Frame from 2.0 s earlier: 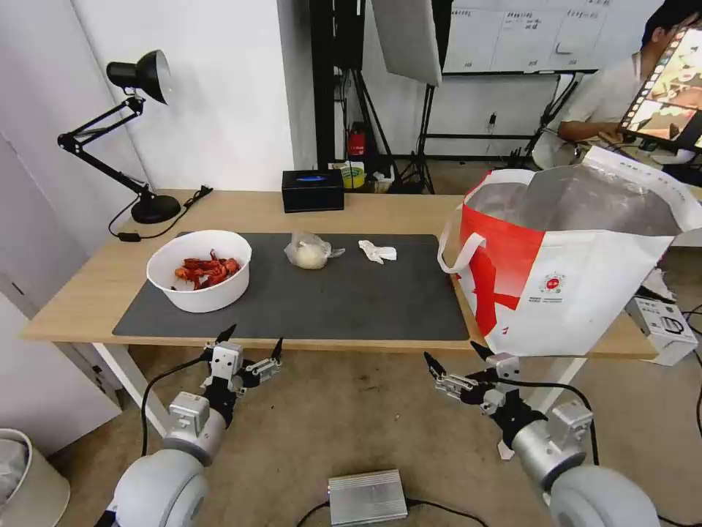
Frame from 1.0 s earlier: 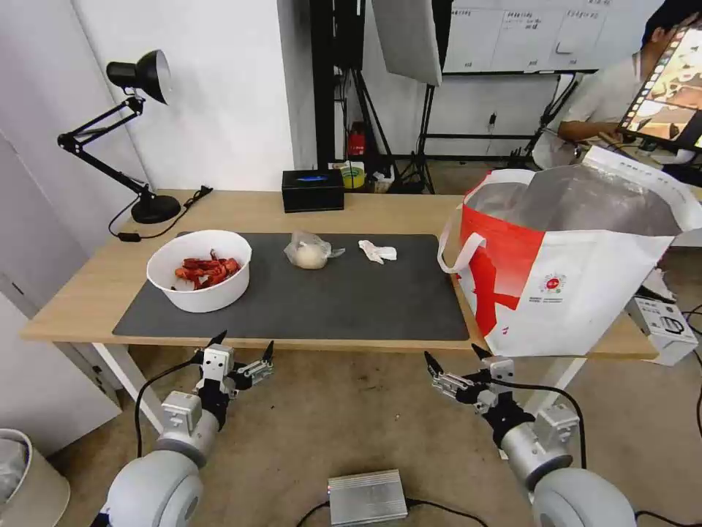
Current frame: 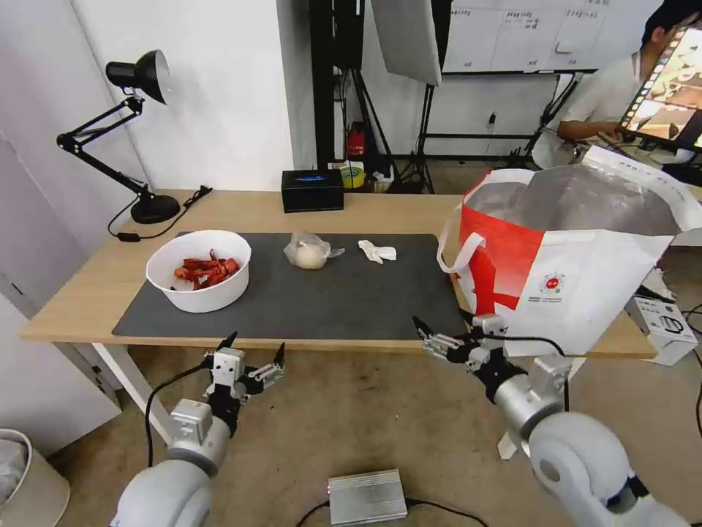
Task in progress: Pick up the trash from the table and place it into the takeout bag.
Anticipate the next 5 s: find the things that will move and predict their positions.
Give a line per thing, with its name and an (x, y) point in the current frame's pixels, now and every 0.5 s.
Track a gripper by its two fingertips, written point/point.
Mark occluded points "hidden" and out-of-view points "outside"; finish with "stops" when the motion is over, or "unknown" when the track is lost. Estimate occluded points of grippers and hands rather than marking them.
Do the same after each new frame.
crumpled white tissue: (377, 253) (377, 253) (377, 253) hidden hidden hidden hidden hidden hidden hidden (383, 236)
robot's left gripper: (234, 336)/(285, 345) (234, 341)/(285, 350) (231, 342)/(282, 350) (230, 345)/(279, 352) (229, 347)/(278, 354) (232, 348)/(281, 355) (235, 349)/(284, 357) (239, 350)/(287, 358) stops
robot's right gripper: (458, 311)/(414, 319) (422, 293)/(383, 304) (392, 269)/(352, 277) (389, 253)/(350, 259) (390, 245)/(351, 249) (391, 240)/(353, 243) (395, 243)/(358, 246) (395, 245)/(358, 248) (394, 245)/(360, 248) (387, 249)/(372, 250) (380, 242)/(380, 242)

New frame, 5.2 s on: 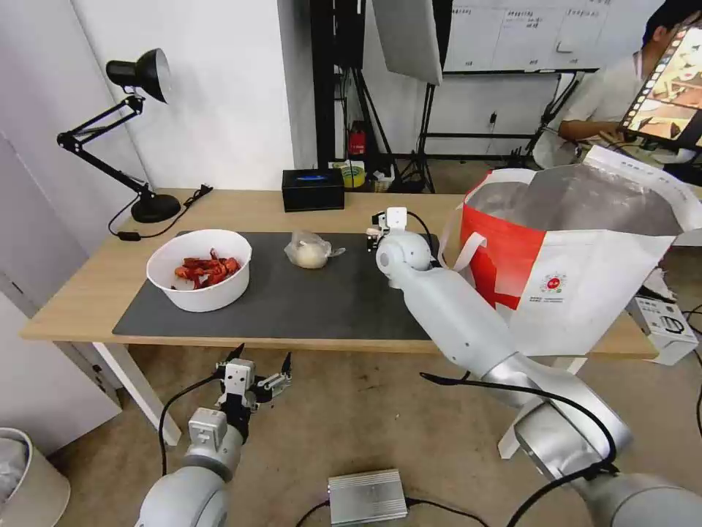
crumpled white tissue: (383, 236) (376, 239) (375, 230) (400, 231) (444, 218) (501, 180) (546, 166) (566, 175) (551, 191) hidden hidden
robot's right gripper: (379, 238)/(379, 238) (370, 247)/(370, 247) (370, 229)/(370, 229) (401, 241)/(401, 241) (442, 225)/(442, 225) (497, 178)/(497, 178) (545, 161)/(545, 161) (560, 176)/(559, 176) (579, 180)/(549, 182) (587, 182)/(526, 189) (513, 227)/(462, 241)

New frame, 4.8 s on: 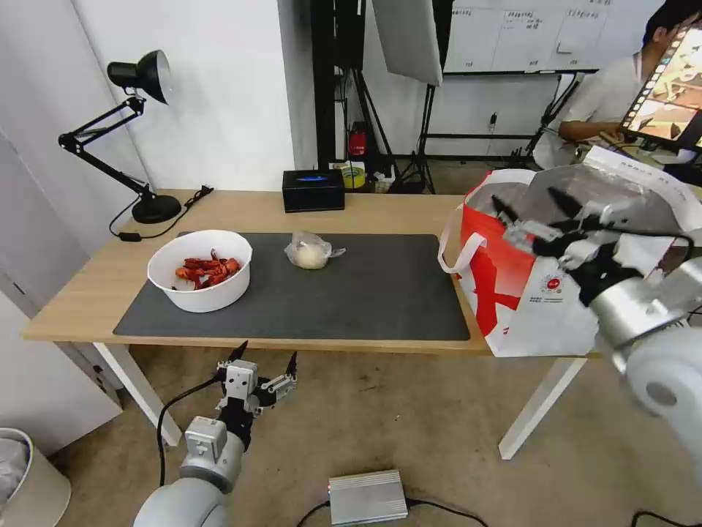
robot's left gripper: (244, 344)/(296, 354) (238, 342)/(290, 352) (236, 344)/(287, 354) (231, 341)/(281, 351) (230, 340)/(281, 350) (230, 342)/(281, 351) (221, 344)/(272, 352) (215, 347)/(267, 354) stops
robot's right gripper: (541, 198)/(487, 208) (490, 287)/(442, 304) (484, 339)/(438, 353) (477, 347)/(432, 361) (468, 350)/(424, 365) (435, 312)/(395, 330) (387, 258)/(352, 274) (358, 229)/(323, 241) (341, 222)/(308, 232) (323, 230)/(292, 241) (319, 241)/(289, 254)

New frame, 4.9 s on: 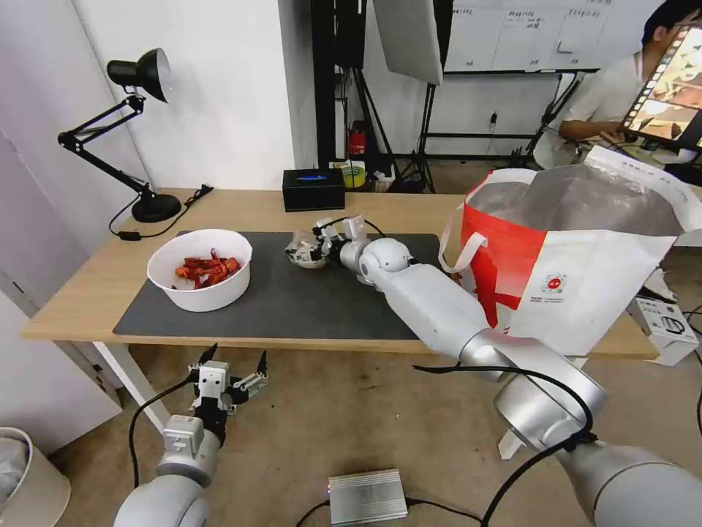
bun in clear plastic bag: (310, 251) (313, 251) (316, 251) (320, 251) (329, 225) (336, 188) (372, 175) (444, 156) (528, 158) (565, 158) (575, 170)
robot's left gripper: (214, 347)/(266, 353) (216, 350)/(267, 355) (213, 348)/(265, 353) (212, 346)/(264, 351) (212, 345)/(265, 350) (212, 346)/(265, 352) (216, 347)/(268, 353) (223, 346)/(276, 354) (232, 351)/(287, 359) (238, 348)/(291, 357) (240, 348)/(292, 358)
robot's right gripper: (318, 240)/(288, 252) (321, 246)/(291, 259) (317, 245)/(302, 252) (317, 242)/(317, 242) (327, 215)/(327, 215) (337, 175)/(337, 175) (376, 164)/(376, 164) (455, 141)/(455, 141) (536, 142)/(535, 142) (583, 134)/(583, 134) (583, 158)/(583, 158)

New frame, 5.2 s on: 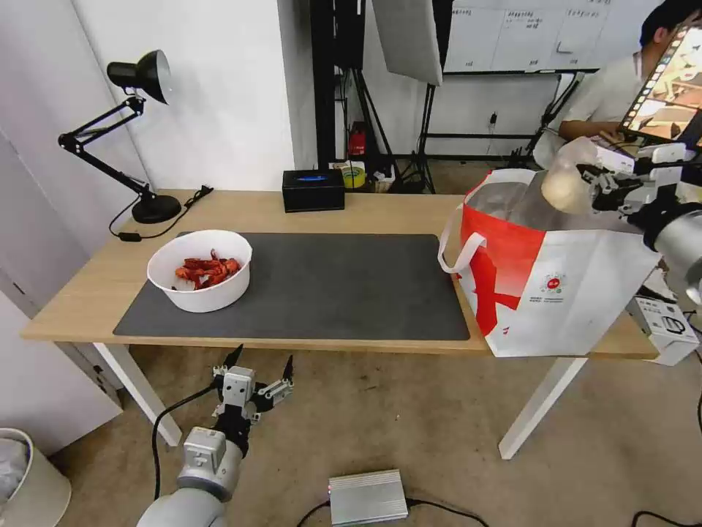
bun in clear plastic bag: (571, 178) (553, 193) (538, 207) (550, 212) (566, 211) hidden hidden hidden hidden hidden hidden
robot's left gripper: (240, 348)/(292, 358) (239, 348)/(292, 358) (237, 347)/(290, 357) (237, 347)/(290, 357) (239, 345)/(292, 354) (243, 343)/(296, 354) (243, 343)/(296, 354) (235, 342)/(289, 351) (230, 339)/(284, 348) (229, 338)/(283, 347) (226, 336)/(279, 344)
robot's right gripper: (579, 165)/(578, 166) (589, 165)/(566, 169) (607, 167)/(552, 176) (630, 185)/(567, 191) (628, 187)/(567, 199) (634, 170)/(572, 197) (624, 158)/(560, 174) (574, 139)/(519, 148) (532, 248)/(477, 263) (508, 321)/(457, 330) (490, 351)/(441, 359)

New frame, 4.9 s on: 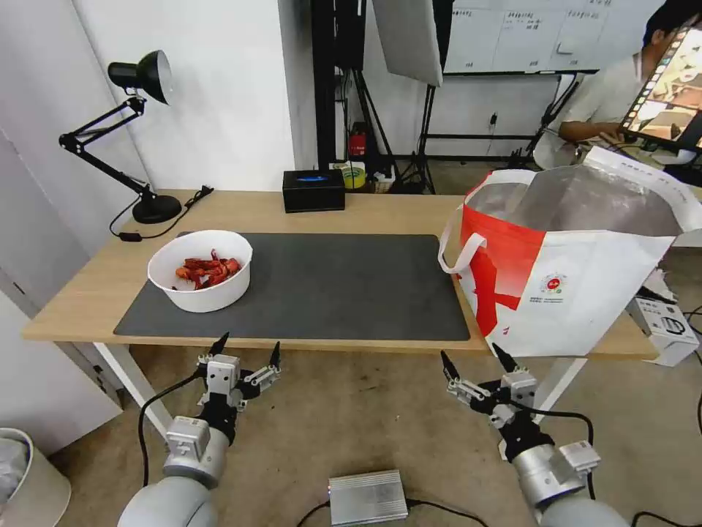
white bowl of crayfish shells: (200, 270) (200, 270) (200, 270) (200, 270) (200, 270) (200, 270) (200, 270) (202, 271) (219, 267) (255, 237) (284, 212)
robot's left gripper: (226, 336)/(279, 344) (225, 337)/(278, 345) (178, 302)/(234, 305) (133, 256)/(186, 254) (126, 259)/(176, 257) (131, 277)/(179, 270) (143, 274)/(177, 268) (157, 273)/(166, 272) (175, 260)/(176, 260) (205, 222)/(205, 222) (252, 173)/(252, 173)

